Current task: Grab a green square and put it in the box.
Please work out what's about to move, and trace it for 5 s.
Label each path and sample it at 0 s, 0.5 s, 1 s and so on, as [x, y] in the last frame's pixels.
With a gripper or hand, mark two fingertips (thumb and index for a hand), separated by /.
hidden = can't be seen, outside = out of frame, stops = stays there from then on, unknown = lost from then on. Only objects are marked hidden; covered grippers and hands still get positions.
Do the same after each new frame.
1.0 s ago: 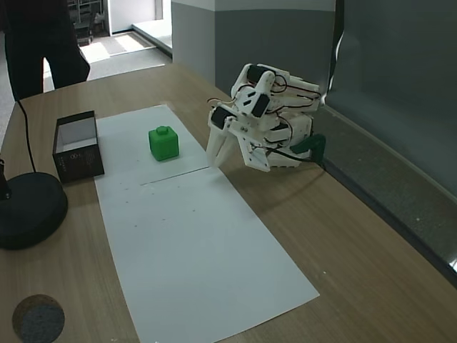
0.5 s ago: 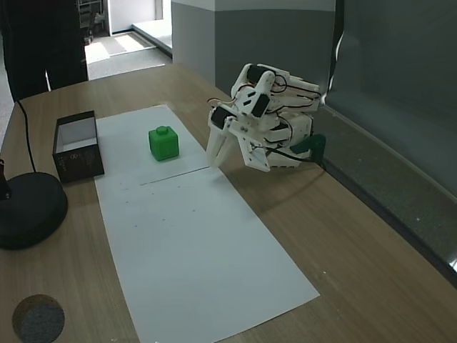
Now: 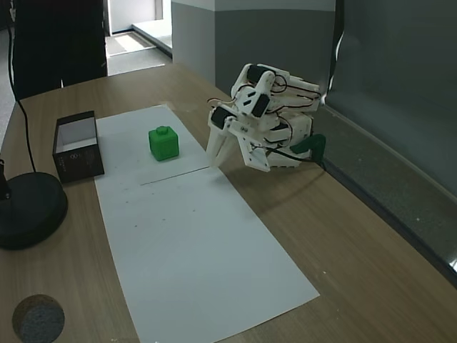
green cube block: [164, 144] [164, 144] [164, 144] [164, 144] [164, 144] [164, 144] [162, 142] [155, 131] [129, 126] [90, 126] [80, 126]
human hand: outside outside outside [19, 9]/[21, 24] [103, 45]/[106, 50] [96, 36]/[97, 42] [98, 37]/[100, 41] outside outside outside outside
gripper: [213, 168]/[213, 168] [213, 168]/[213, 168] [185, 158]/[176, 150] [181, 115]/[153, 94] [185, 124]/[147, 122] [189, 131]/[152, 138] [184, 142]/[149, 150] [174, 147]/[154, 151] [127, 94]/[104, 91] [92, 127]/[71, 124] [88, 131]/[67, 127]

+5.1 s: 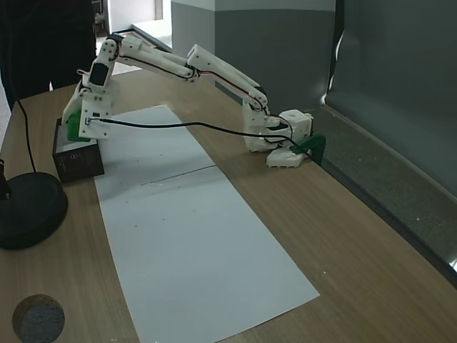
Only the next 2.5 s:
green cube block: [80, 126] [79, 149] stops
gripper: [89, 131]/[63, 125] [92, 115]/[81, 111] [133, 44]/[124, 36] [190, 69]/[180, 62] [206, 68]/[199, 58] [191, 79]/[191, 79]

